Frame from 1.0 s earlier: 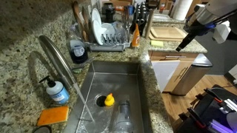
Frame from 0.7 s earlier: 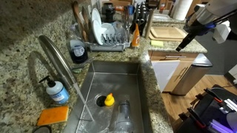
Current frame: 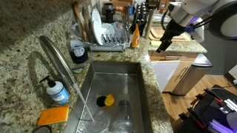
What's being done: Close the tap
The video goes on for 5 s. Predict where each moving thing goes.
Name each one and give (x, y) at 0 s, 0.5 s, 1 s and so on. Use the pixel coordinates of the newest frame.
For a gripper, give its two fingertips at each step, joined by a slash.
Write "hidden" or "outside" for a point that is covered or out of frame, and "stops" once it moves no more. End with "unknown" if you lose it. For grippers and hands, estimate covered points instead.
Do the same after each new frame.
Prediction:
gripper: (161, 40)/(158, 50) (142, 41)/(141, 52) (137, 44)/(136, 54) (114, 51)/(113, 61) (111, 52)/(109, 62) (105, 56)/(104, 66) (97, 58)/(97, 69) (94, 62)/(95, 73) (87, 62)/(89, 73) (87, 63)/(89, 74) (84, 64)/(86, 75)

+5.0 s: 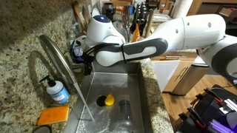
gripper: (84, 64)/(86, 75) (84, 64)/(85, 75) (83, 64)/(84, 75) (83, 62)/(83, 72) (84, 65)/(84, 75) (84, 65)/(84, 76) (83, 68)/(83, 73) (83, 70)/(83, 72) (83, 71)/(83, 72) (84, 70)/(84, 75) (85, 65)/(85, 73)

